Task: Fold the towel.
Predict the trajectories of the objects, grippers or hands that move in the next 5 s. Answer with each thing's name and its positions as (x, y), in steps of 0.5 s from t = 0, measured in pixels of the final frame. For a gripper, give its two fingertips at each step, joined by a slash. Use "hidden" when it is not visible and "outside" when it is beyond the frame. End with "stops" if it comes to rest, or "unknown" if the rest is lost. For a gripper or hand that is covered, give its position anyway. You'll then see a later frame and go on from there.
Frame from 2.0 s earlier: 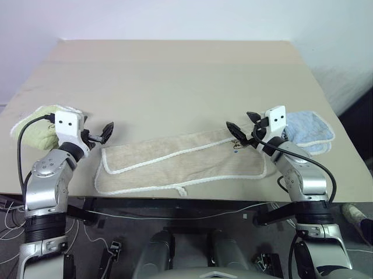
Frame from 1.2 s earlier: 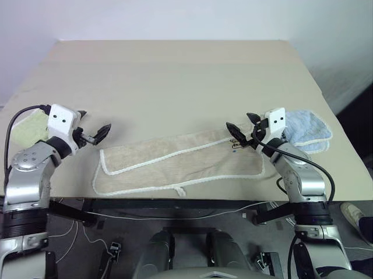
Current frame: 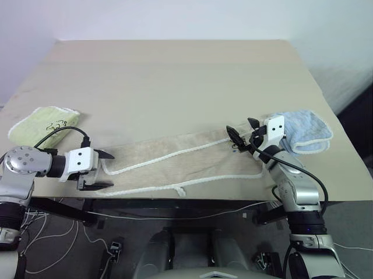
beige towel with white trim: (181, 161) (181, 161) (181, 160) (181, 160) (181, 160) (181, 160) (181, 160) (181, 160) (181, 153) (182, 112) (181, 70)
left gripper: (115, 158)/(114, 185) (114, 151)/(117, 176) (110, 143)/(115, 169) (114, 152)/(117, 166) (112, 158)/(114, 161) (115, 154)/(117, 157) (118, 150)/(119, 153) (119, 147)/(120, 150) (114, 135)/(115, 138) (96, 80)/(98, 83) (81, 60)/(83, 64)
right gripper: (227, 126)/(248, 118) (226, 126)/(247, 118) (225, 126)/(246, 118) (224, 126)/(245, 117) (224, 124)/(245, 116) (232, 129)/(247, 115) (240, 134)/(248, 113) (245, 135)/(247, 116) (248, 121)/(248, 118) (264, 78)/(264, 74) (283, 61)/(283, 57)

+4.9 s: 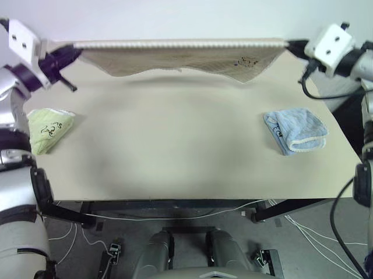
beige towel with white trim: (182, 59) (179, 112) (178, 142) (179, 140) (180, 139) (180, 139) (180, 139) (180, 139) (181, 139) (182, 139) (190, 138)
left gripper: (81, 47)/(83, 50) (82, 116)/(84, 119) (89, 141)/(90, 144) (101, 124)/(103, 126) (103, 121)/(111, 131) (93, 112)/(111, 128) (120, 120)/(134, 141) (150, 134)/(160, 158) (155, 137)/(164, 161) (155, 136)/(164, 160) (152, 134)/(164, 157)
right gripper: (285, 47)/(286, 42) (274, 120)/(275, 117) (263, 149)/(264, 145) (254, 131)/(255, 128) (249, 131)/(253, 120) (252, 125)/(265, 110) (247, 140)/(256, 137) (241, 148)/(247, 159) (244, 142)/(249, 155) (248, 141)/(250, 148) (256, 138)/(257, 141)

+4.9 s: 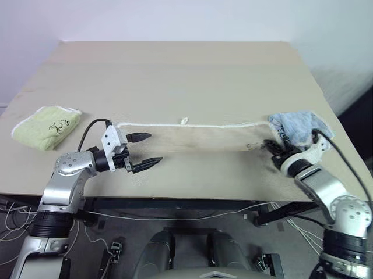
beige towel with white trim: (193, 138) (181, 138) (175, 139) (173, 139) (172, 139) (172, 139) (171, 139) (171, 139) (172, 139) (174, 139) (176, 139)
left gripper: (152, 135)/(163, 158) (154, 132)/(167, 154) (155, 134)/(169, 156) (156, 135)/(169, 156) (156, 136)/(170, 157) (157, 135)/(171, 156) (155, 136)/(169, 156) (144, 136)/(161, 154) (131, 148)/(141, 151) (127, 150)/(130, 142) (127, 145)/(129, 139)
right gripper: (264, 140)/(265, 144) (223, 132)/(224, 131) (196, 143)/(198, 141) (184, 149)/(189, 141) (204, 136)/(213, 125) (212, 133)/(218, 125) (198, 132)/(201, 128) (187, 130)/(190, 126) (190, 123)/(192, 118) (193, 118)/(195, 112) (196, 118)/(198, 113)

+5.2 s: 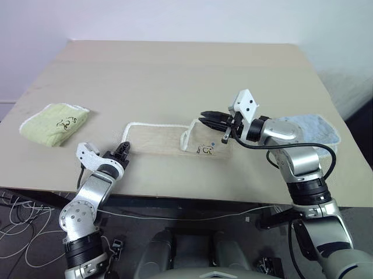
beige towel with white trim: (177, 139) (161, 138) (148, 134) (158, 137) (164, 138) (164, 138) (164, 138) (164, 138) (163, 139) (156, 140) (155, 140)
left gripper: (126, 144)/(128, 142) (107, 139)/(108, 137) (100, 105)/(102, 103) (150, 131)/(152, 133) (170, 136)/(180, 143) (140, 114)/(154, 119) (133, 116)/(141, 120) (126, 119)/(128, 120) (117, 130)/(119, 132) (122, 133)/(124, 135) (125, 133)/(127, 135)
right gripper: (198, 119)/(200, 113) (200, 120)/(203, 115) (206, 119)/(208, 114) (210, 120)/(212, 114) (208, 121)/(210, 116) (192, 126)/(193, 123) (191, 132)/(194, 127) (189, 138)/(195, 132) (183, 140)/(187, 145) (173, 139)/(178, 143) (168, 139)/(171, 141)

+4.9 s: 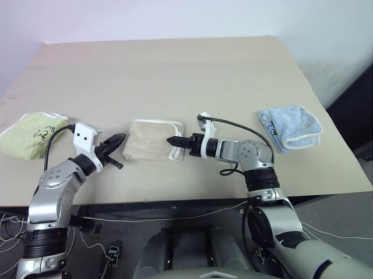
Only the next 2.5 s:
beige towel with white trim: (154, 141) (157, 138) (264, 101) (312, 111) (314, 120) (312, 120)
left gripper: (124, 134)/(126, 135) (131, 132)/(132, 134) (149, 131)/(151, 132) (161, 132)/(163, 134) stops
right gripper: (167, 139)/(170, 142) (172, 137)/(175, 139) (276, 98)/(278, 101) (324, 116)/(324, 120) (329, 118)/(329, 130) (328, 98)/(333, 116)

